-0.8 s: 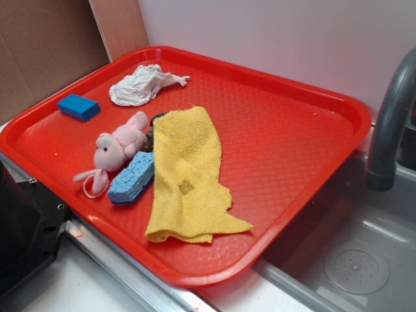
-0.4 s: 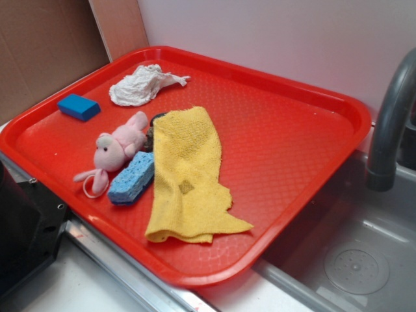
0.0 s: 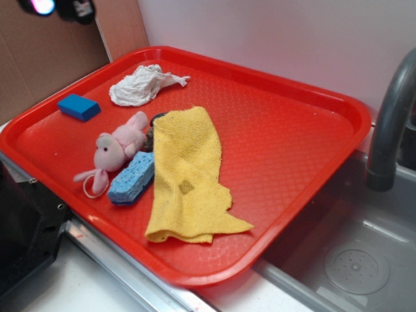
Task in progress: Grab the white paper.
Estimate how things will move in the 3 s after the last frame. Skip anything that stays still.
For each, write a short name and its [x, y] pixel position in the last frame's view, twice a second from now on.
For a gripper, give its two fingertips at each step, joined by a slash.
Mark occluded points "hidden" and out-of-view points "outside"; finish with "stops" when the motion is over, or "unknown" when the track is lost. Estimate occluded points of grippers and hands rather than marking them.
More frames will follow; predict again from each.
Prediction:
crumpled white paper: [142, 85] [142, 85] [147, 82] [158, 75] [169, 68] [156, 69] [109, 34]
robot's right gripper: [55, 13]/[88, 20] [71, 15]/[103, 23] [81, 51]/[106, 60] [105, 75]/[122, 88] [150, 68]/[166, 83] [142, 79]/[150, 86] [88, 30]/[94, 33]

